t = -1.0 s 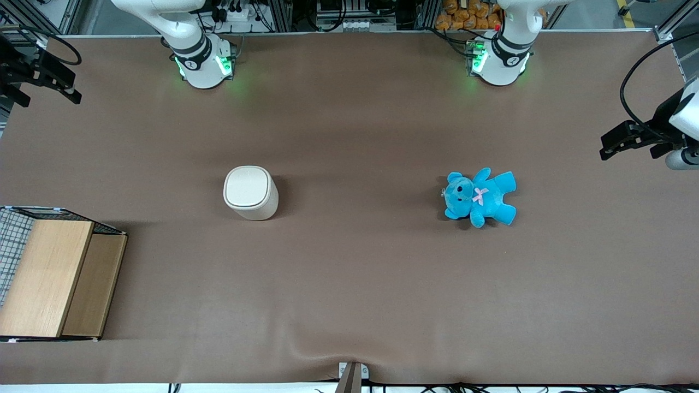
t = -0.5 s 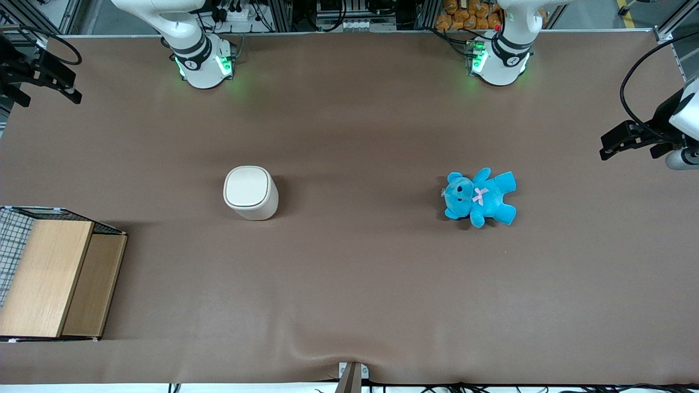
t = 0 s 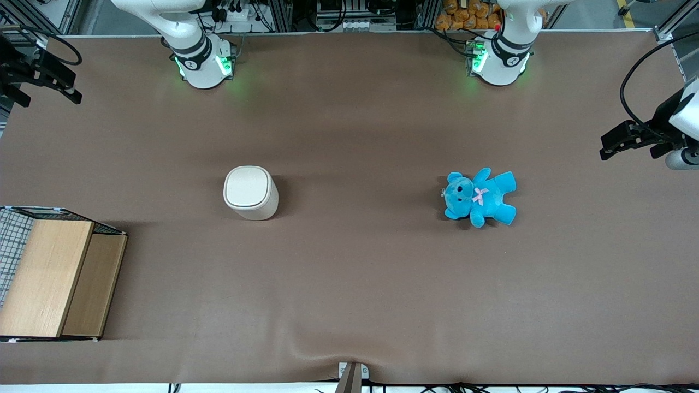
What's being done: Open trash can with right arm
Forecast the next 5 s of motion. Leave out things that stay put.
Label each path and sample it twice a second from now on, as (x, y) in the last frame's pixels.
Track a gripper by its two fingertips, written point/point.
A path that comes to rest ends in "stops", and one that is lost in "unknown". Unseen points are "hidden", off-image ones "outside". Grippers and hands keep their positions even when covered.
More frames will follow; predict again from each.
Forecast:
gripper: (33, 104)/(80, 101) (33, 104)/(80, 101) (33, 104)/(80, 101) (33, 104)/(80, 101) (68, 121)/(112, 116) (128, 150)/(168, 147) (175, 166)/(193, 166) (211, 177)/(213, 177) (220, 187)/(220, 187) (236, 184)/(236, 184) (233, 184)/(233, 184)

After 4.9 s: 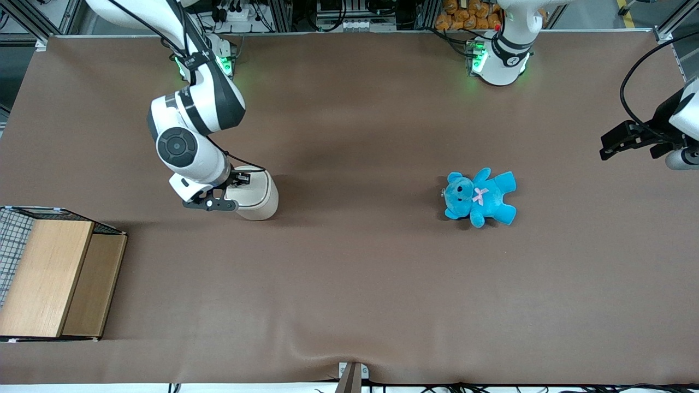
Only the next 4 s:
gripper: (234, 184)/(235, 184) (233, 185)/(233, 185) (224, 184)/(238, 185) (192, 173)/(228, 177) (144, 159)/(185, 164) (71, 142)/(116, 143) (34, 126)/(82, 124) (30, 113)/(77, 111) (26, 111)/(74, 109)

